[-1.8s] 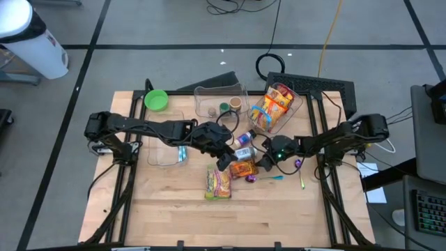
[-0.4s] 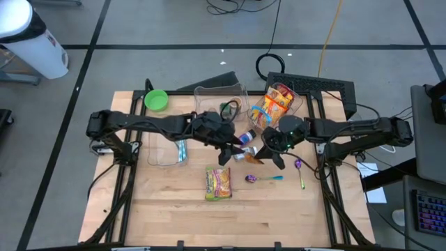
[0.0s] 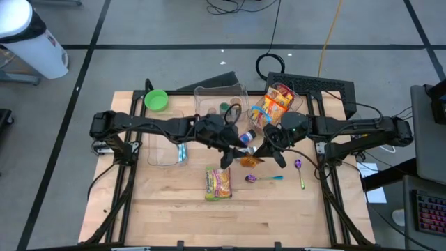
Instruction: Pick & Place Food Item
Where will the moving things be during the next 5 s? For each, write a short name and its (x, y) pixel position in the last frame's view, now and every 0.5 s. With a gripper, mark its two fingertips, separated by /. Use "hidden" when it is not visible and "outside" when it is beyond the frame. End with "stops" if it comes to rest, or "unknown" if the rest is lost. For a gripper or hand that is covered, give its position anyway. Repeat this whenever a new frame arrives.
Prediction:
orange snack packet: (251, 161) (247, 164) (246, 164) (239, 145) (233, 126) (217, 100) (204, 79) hidden hidden hidden hidden
robot's left gripper: (247, 147)/(247, 156) (247, 149)/(247, 155) (246, 156)/(246, 156) (245, 150)/(245, 150) (230, 121)/(230, 121) (215, 90)/(215, 90) (202, 79)/(202, 79) (200, 86)/(200, 86) (206, 91)/(206, 91) (204, 97)/(204, 97) (204, 100)/(204, 100)
robot's right gripper: (253, 156)/(253, 156) (249, 156)/(249, 156) (248, 154)/(248, 154) (248, 141)/(247, 137) (253, 127)/(252, 121) (253, 127)/(251, 122) (251, 130)/(251, 125) (250, 129)/(250, 125) (250, 126)/(250, 122) stops

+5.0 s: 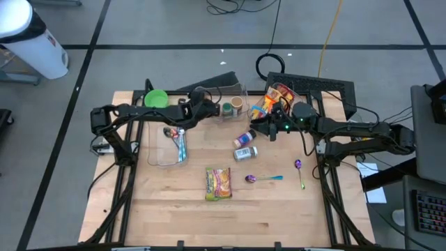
robot's left gripper: (205, 99)/(205, 99) (214, 99)/(214, 99) (210, 93)/(210, 93) (207, 93)/(207, 93) (207, 95)/(207, 95) (208, 93)/(208, 93) (207, 94)/(207, 94) (208, 95)/(209, 95) (206, 93)/(210, 95) (206, 84)/(210, 86) (226, 115)/(227, 117)

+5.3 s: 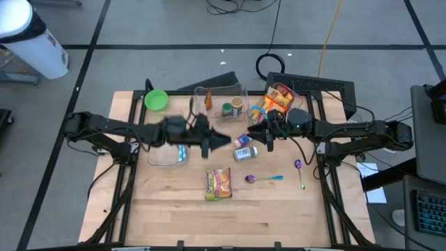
purple spoon with gold-green handle: (300, 173) (300, 173) (300, 173) (300, 173) (300, 173) (300, 173) (300, 173) (300, 173) (300, 173) (301, 174) (293, 167)
robot's left gripper: (231, 136)/(231, 139) (235, 151)/(236, 154) (238, 149)/(239, 153) (236, 158)/(237, 162) (235, 160)/(236, 164) (235, 158)/(236, 161) (234, 158)/(235, 162) (234, 159)/(234, 163) (234, 158)/(234, 162) (233, 158)/(234, 162) (234, 154)/(234, 157)
robot's right gripper: (247, 134)/(247, 129) (249, 148)/(247, 142) (251, 150)/(248, 145) (268, 168)/(267, 162) (291, 162)/(292, 156) (296, 161)/(299, 156) (298, 161)/(301, 156) (297, 162)/(300, 157) (298, 164)/(300, 160) (299, 163)/(299, 163) (289, 155)/(289, 154)

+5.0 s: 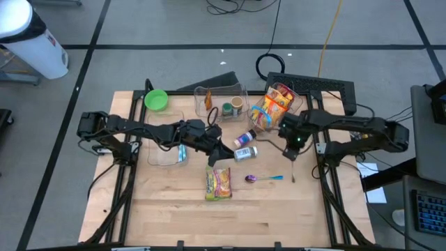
purple spoon with gold-green handle: (293, 167) (265, 153) (242, 143) (239, 140) (239, 138) (238, 135) (228, 121) (199, 106) (164, 104) (161, 117) (166, 127)
robot's left gripper: (234, 154)/(234, 157) (237, 147)/(237, 149) (238, 140)/(239, 142) (238, 141)/(238, 143) (238, 142)/(238, 144) (238, 140)/(238, 140) (237, 134)/(237, 134) (204, 110)/(204, 110) (162, 110)/(162, 110) (165, 124)/(165, 124) (171, 133)/(171, 133)
robot's right gripper: (289, 155)/(289, 154) (255, 128)/(255, 128) (245, 128)/(245, 128) (244, 125)/(244, 125) (244, 122)/(244, 122) (242, 118)/(242, 117) (245, 104)/(246, 101) (251, 96)/(252, 93) (251, 97)/(252, 93) (250, 104)/(252, 101) (249, 109)/(249, 106)

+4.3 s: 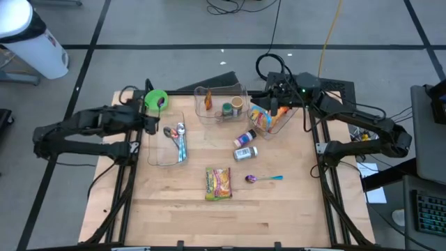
purple spoon with gold-green handle: (159, 113) (164, 123) (169, 133) (175, 139) (176, 140) (179, 140) (182, 141) (182, 143) (177, 147) stops
clear plastic cutlery tray: (167, 138) (167, 138) (167, 138) (167, 138) (170, 137) (176, 136) (180, 135) (179, 137) stops
robot's left gripper: (161, 118)/(161, 118) (169, 130)/(169, 130) (172, 141)/(172, 141) (176, 143)/(176, 143) (175, 143)/(175, 143) (181, 147)/(181, 147) (180, 147)/(181, 147) (178, 147)/(183, 146) (185, 135)/(189, 135) (194, 121)/(198, 125) (207, 130)/(211, 136)
robot's right gripper: (251, 100)/(252, 97) (250, 106)/(251, 103) (248, 114)/(248, 110) (248, 114)/(248, 111) (248, 114)/(248, 111) (248, 114)/(248, 111) (248, 114)/(248, 111) (248, 115)/(248, 111) (248, 115)/(248, 111) (242, 136)/(241, 130) (242, 128)/(243, 123)

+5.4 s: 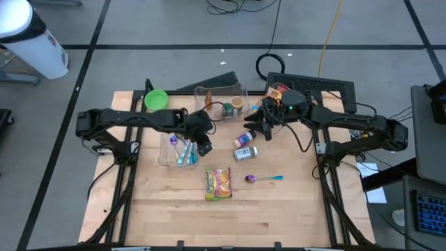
robot's left gripper: (208, 138)/(211, 144) (202, 141)/(205, 147) (194, 142)/(197, 148) (205, 134)/(208, 141) (225, 123)/(227, 128) (232, 121)/(234, 128) stops
robot's right gripper: (244, 125)/(244, 120) (244, 125)/(244, 120) (244, 127)/(245, 122) (244, 127)/(245, 122) (244, 127)/(245, 122) (246, 137)/(245, 131) (254, 155)/(254, 148) (253, 158)/(252, 147) (252, 159)/(251, 147) (253, 157)/(251, 145) (255, 162)/(253, 150)

